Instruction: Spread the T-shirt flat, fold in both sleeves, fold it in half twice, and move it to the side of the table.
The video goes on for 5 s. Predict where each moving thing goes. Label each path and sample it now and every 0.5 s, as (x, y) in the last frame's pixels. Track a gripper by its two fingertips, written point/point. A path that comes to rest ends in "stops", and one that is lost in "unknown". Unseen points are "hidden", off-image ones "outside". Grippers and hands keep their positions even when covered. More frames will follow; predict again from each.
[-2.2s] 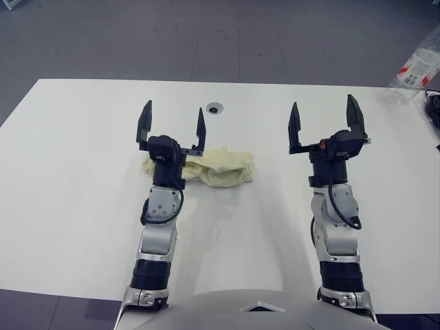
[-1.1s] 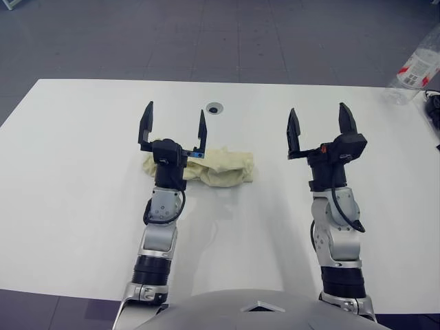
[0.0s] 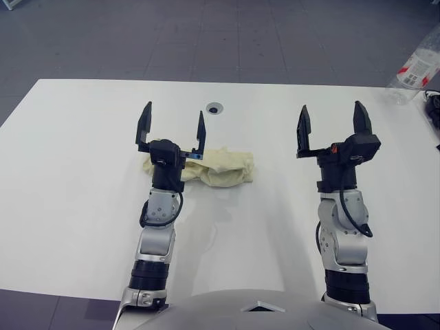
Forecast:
pale yellow T-shirt: (201, 166) (203, 169) (205, 171) (212, 178) (237, 201) (251, 217) (250, 221) stops
left gripper: (151, 102)/(201, 111) (155, 109)/(195, 124) (159, 116)/(188, 137) (167, 125)/(187, 151) (192, 144)/(213, 171) (204, 153)/(229, 180) (199, 141)/(227, 175) (200, 147)/(219, 192) (206, 194)/(206, 237) (209, 192)/(209, 235) (212, 191)/(212, 234)
right gripper: (305, 105)/(357, 101) (296, 105)/(347, 100) (287, 105)/(337, 98) (280, 104)/(330, 96) (282, 100)/(333, 94) (287, 95)/(340, 90) (295, 90)/(349, 86) (297, 89)/(351, 86) (294, 89)/(349, 85) (293, 90)/(347, 85) (291, 90)/(345, 85)

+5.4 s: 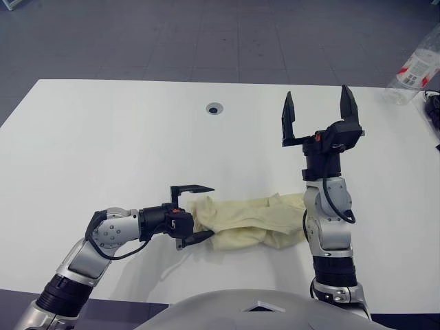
pale yellow T-shirt: (250, 221) (250, 221) (250, 221) (250, 221) (251, 221) (252, 221) (252, 221) (252, 221) (251, 221) (251, 226) (252, 233)
left gripper: (214, 190)/(214, 233) (217, 197)/(214, 228) (218, 213)/(215, 226) (222, 221)/(218, 227) (228, 222)/(224, 229) (233, 223)/(230, 231) (233, 223)/(230, 231) (232, 221)/(229, 229) (229, 217)/(225, 224) (224, 237)/(220, 244) (219, 264)/(213, 271)
right gripper: (289, 91)/(344, 85) (289, 91)/(344, 85) (289, 91)/(344, 85) (290, 132)/(330, 116) (290, 201)/(308, 169) (289, 252)/(290, 211) (287, 233)/(286, 209) (292, 225)/(285, 215) (293, 220)/(286, 212) (298, 237)/(290, 230) (303, 259)/(295, 252)

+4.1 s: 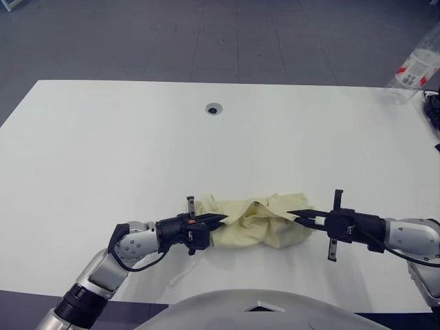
pale yellow T-shirt: (251, 221) (251, 228) (252, 234) (254, 225) (251, 162) (247, 108) (243, 168) (239, 215) (237, 223) stops
left gripper: (228, 216)/(225, 223) (223, 242)/(218, 250) (218, 269)/(212, 276) (231, 256)/(226, 262) (221, 179)/(218, 183) (208, 79)/(207, 84) (196, 206)/(193, 212) (187, 281)/(183, 287) (193, 276)/(188, 298) (203, 258)/(196, 300) (203, 140)/(222, 176)
right gripper: (294, 219)/(286, 212) (299, 241)/(291, 234) (304, 263)/(296, 257) (285, 260)/(280, 254) (279, 185)/(278, 180) (288, 106)/(287, 100) (301, 214)/(295, 207) (314, 279)/(307, 272) (313, 267)/(310, 248) (309, 241)/(309, 208) (286, 231)/(287, 192)

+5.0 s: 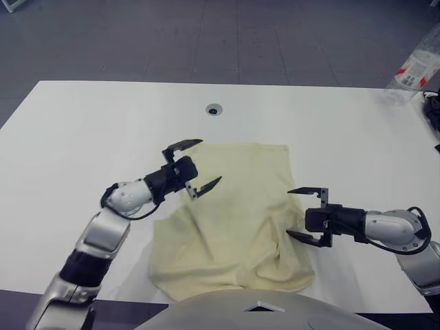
pale yellow T-shirt: (234, 225) (236, 224) (239, 224) (240, 222) (238, 218) (239, 218) (240, 217) (241, 217) (244, 216) (250, 215) (252, 214)
left gripper: (203, 140)/(222, 176) (211, 133)/(226, 165) (214, 129)/(228, 158) (211, 128)/(224, 157) (209, 125)/(223, 155) (212, 122)/(229, 151) (210, 120)/(229, 150) (189, 124)/(209, 160) (177, 164)/(193, 198) (175, 172)/(189, 205) (179, 170)/(194, 204)
right gripper: (286, 231)/(287, 192) (295, 233)/(296, 194) (308, 234)/(311, 195) (320, 241)/(327, 203) (323, 246)/(332, 207) (324, 228)/(338, 191) (317, 203)/(336, 168) (277, 147)/(303, 123) (264, 140)/(287, 115) (276, 142)/(297, 115) (282, 141)/(302, 114)

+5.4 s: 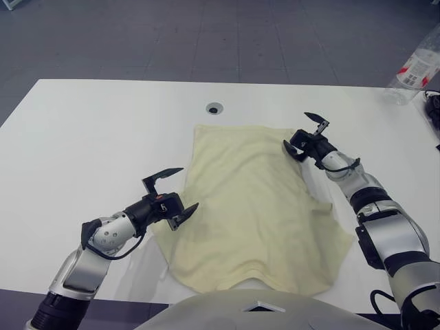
left gripper: (184, 168)/(199, 203) (177, 157)/(195, 191) (170, 146)/(192, 179) (171, 146)/(193, 179) (152, 127)/(183, 163) (143, 167)/(156, 204) (151, 182)/(151, 218) (163, 187)/(153, 223) (165, 193)/(155, 224) (166, 199)/(158, 225) (163, 208)/(157, 223)
right gripper: (283, 140)/(304, 113) (284, 139)/(301, 109) (284, 138)/(298, 105) (283, 134)/(298, 99) (295, 92)/(333, 63) (303, 99)/(348, 81) (304, 104)/(351, 88) (305, 105)/(352, 89) (304, 106)/(350, 89) (302, 107)/(349, 90) (296, 109)/(342, 90)

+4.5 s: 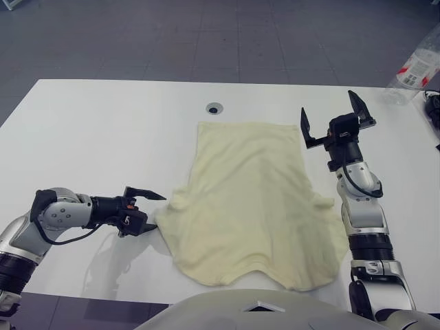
left gripper: (166, 199)/(158, 225) (163, 208)/(157, 223) (159, 217)/(157, 221) (169, 212)/(167, 216) (194, 208)/(192, 210) (209, 209)/(208, 212) (217, 209)/(216, 212) (227, 205)/(225, 214) (224, 167)/(229, 190) (150, 90)/(189, 116) (145, 117)/(185, 132)
right gripper: (302, 107)/(349, 90) (296, 109)/(342, 90) (290, 110)/(335, 89) (288, 111)/(333, 90) (285, 115)/(328, 96) (280, 117)/(320, 97) (275, 119)/(314, 98) (274, 120)/(312, 99) (280, 119)/(319, 97) (317, 136)/(352, 105) (357, 220)/(362, 180)

